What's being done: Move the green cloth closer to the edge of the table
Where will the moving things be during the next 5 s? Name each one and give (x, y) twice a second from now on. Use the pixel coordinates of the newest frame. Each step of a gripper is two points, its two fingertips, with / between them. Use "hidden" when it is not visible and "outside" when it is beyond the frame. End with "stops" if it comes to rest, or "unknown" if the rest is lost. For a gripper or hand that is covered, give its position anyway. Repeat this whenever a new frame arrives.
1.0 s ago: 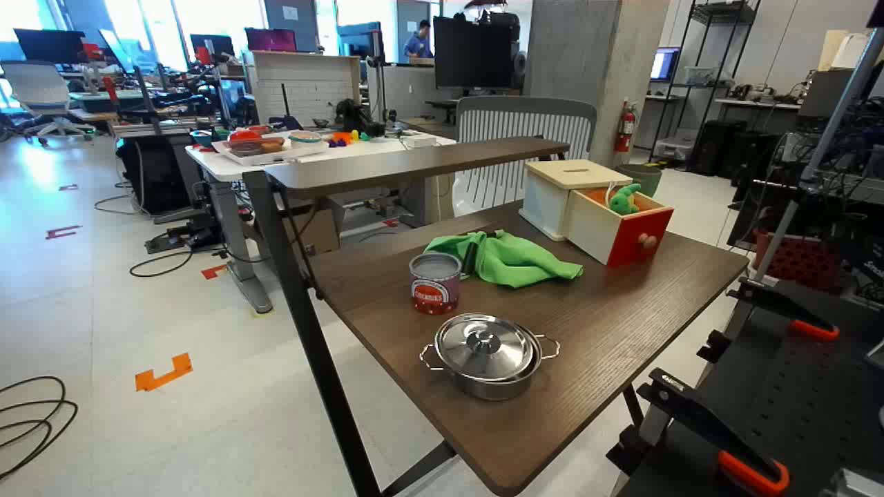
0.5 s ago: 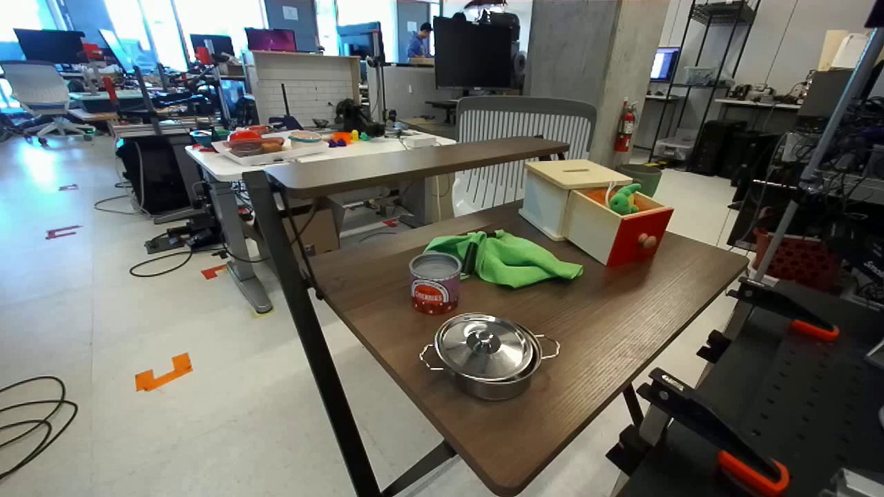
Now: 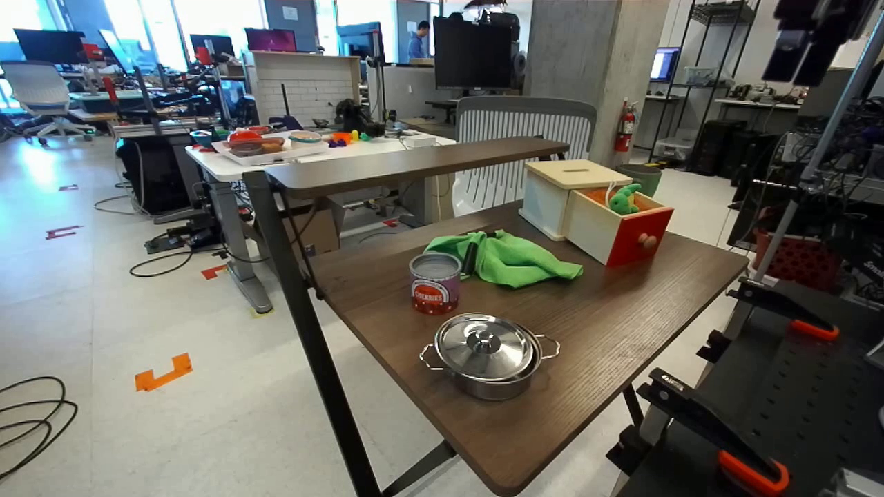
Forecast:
green cloth: (503, 260) (503, 260) (503, 260) (503, 260) (503, 260) (505, 261) (513, 265) (544, 278) (588, 295) (606, 298) (606, 298)
gripper: (811, 84)/(783, 81) (662, 132)/(619, 126) (577, 175)/(525, 176) (539, 206)/(487, 209) (527, 227)/(477, 233) (520, 249)/(471, 258) (527, 266)/(480, 278) (562, 281)/(517, 298) (609, 299)/(568, 322) (625, 294)/(584, 316) (612, 226)/(568, 239)

